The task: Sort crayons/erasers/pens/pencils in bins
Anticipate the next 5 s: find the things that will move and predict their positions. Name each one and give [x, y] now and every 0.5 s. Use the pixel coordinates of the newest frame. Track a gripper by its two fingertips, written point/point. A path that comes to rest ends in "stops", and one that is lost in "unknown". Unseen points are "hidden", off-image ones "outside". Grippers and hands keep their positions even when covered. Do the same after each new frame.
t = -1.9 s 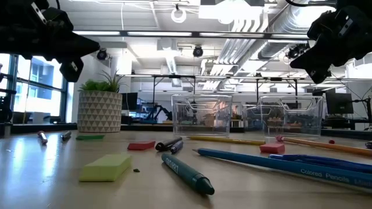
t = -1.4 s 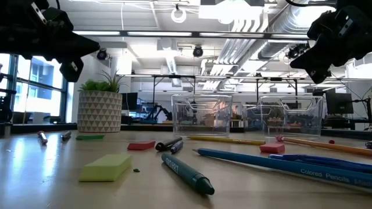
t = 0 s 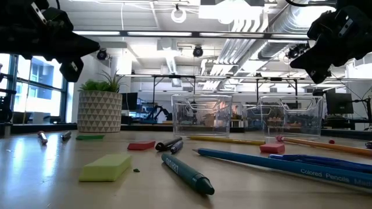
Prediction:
robot's right gripper: [291, 66]/[291, 66] [291, 66]/[291, 66] [290, 66]/[290, 66] [281, 54]/[281, 54] [277, 40]/[277, 40] [276, 14]/[276, 14] [269, 35]/[269, 35] [276, 63]/[276, 63] [279, 90]/[282, 91] [278, 117]/[287, 119] [280, 135]/[289, 135]

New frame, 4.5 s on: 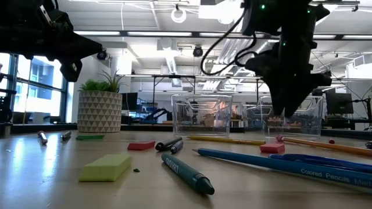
orange pencil: [327, 146] [327, 146] [326, 145] [324, 142] [319, 134] [295, 106] [271, 77] [271, 60] [275, 65] [273, 95] [284, 118]
robot's left gripper: [104, 50]/[104, 50] [104, 50]/[104, 50] [104, 51]/[104, 50] [104, 51]/[103, 50] [104, 51]/[103, 50] [104, 51]/[103, 50] [102, 61]/[102, 60] [102, 68]/[101, 63] [103, 69]/[103, 64] [104, 70]/[104, 65] [104, 68]/[104, 62]
robot's right gripper: [278, 117]/[287, 119] [280, 135]/[289, 135] [284, 144]/[292, 144] [287, 144]/[288, 144] [277, 136]/[277, 136] [256, 106]/[257, 106] [240, 71]/[240, 71] [248, 50]/[248, 50] [259, 52]/[260, 52] [256, 87]/[256, 87] [262, 107]/[263, 107]

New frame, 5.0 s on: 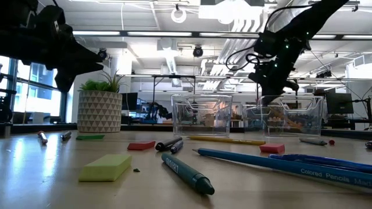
orange pencil: [284, 118] [294, 124] [291, 128] [286, 134] stops
robot's left gripper: [104, 68]/[104, 62] [105, 50]/[105, 44] [82, 67]/[85, 63] [69, 74]/[75, 70] [55, 92]/[62, 90] [56, 105]/[66, 104] [68, 116]/[83, 115] [63, 126]/[76, 127] [64, 135]/[77, 136] [69, 137]/[81, 138] [78, 136]/[83, 137]
robot's right gripper: [262, 107]/[263, 107] [269, 114]/[269, 114] [267, 113]/[270, 114] [259, 103]/[263, 104] [252, 79]/[256, 79] [253, 75]/[256, 75] stops

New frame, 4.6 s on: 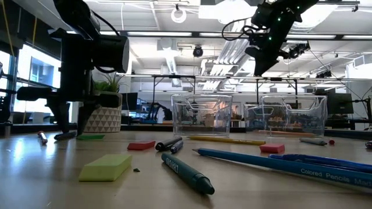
dark pen: [66, 136] [71, 135] [76, 129] [77, 92] [74, 61] hidden hidden hidden hidden hidden hidden
robot's left gripper: [71, 137]/[81, 138] [79, 136]/[84, 136] [86, 128]/[90, 128] [86, 98]/[90, 97] [69, 54]/[73, 52] outside/[4, 29] outside outside outside outside outside
robot's right gripper: [256, 76]/[259, 76] [256, 76]/[259, 76] [256, 76]/[259, 76] [256, 76]/[259, 76] [255, 76]/[258, 76] [250, 75]/[253, 75] [242, 72]/[245, 73] [232, 61]/[235, 63] [234, 41]/[237, 46] [254, 29]/[254, 36] [267, 36]/[263, 44]

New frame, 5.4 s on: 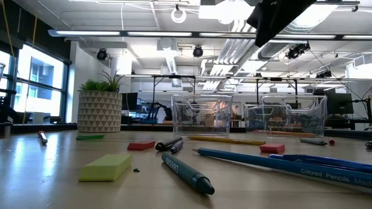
pink eraser: [272, 149] [272, 149] [272, 149] [272, 149] [272, 149] [271, 149] [272, 148] [252, 117] [213, 72] [206, 69] [203, 73]
robot's left gripper: outside [29, 3]/outside [47, 19]/[57, 8] [53, 21]/[63, 12] [53, 22]/[63, 12] [54, 22]/[63, 12] [56, 21]/[64, 12] [63, 21]/[70, 11] [72, 25]/[80, 17] [87, 36]/[95, 31] [93, 44]/[102, 40]
robot's right gripper: [274, 33]/[260, 45] [286, 68]/[261, 72] [289, 120]/[263, 118] [285, 147]/[259, 142] [285, 156]/[262, 152] [278, 156]/[270, 154] [280, 153]/[273, 151] [258, 120]/[254, 120] [214, 72]/[214, 74] [201, 63]/[203, 65] [203, 73]/[205, 74]

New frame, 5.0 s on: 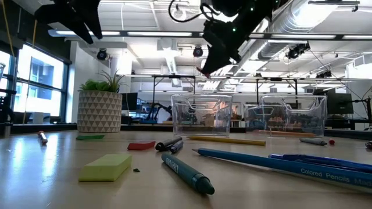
pink eraser: [203, 73] [206, 93] [209, 103] [211, 110] [210, 133] stops
robot's left gripper: [93, 44]/[102, 40] [97, 48]/[105, 46] [99, 57]/[108, 56] [98, 75]/[107, 75] [90, 80]/[99, 80] [68, 86]/[79, 87] [60, 91]/[74, 91] [57, 99]/[71, 101] [40, 127]/[56, 128] [36, 124]/[51, 125] [37, 129]/[52, 130]
robot's right gripper: [203, 73]/[205, 74] [203, 96]/[205, 96] [210, 105]/[212, 106] [210, 105]/[212, 106] [207, 100]/[212, 101] [211, 85]/[215, 86] [227, 88]/[228, 89] [234, 90]/[232, 90] stops

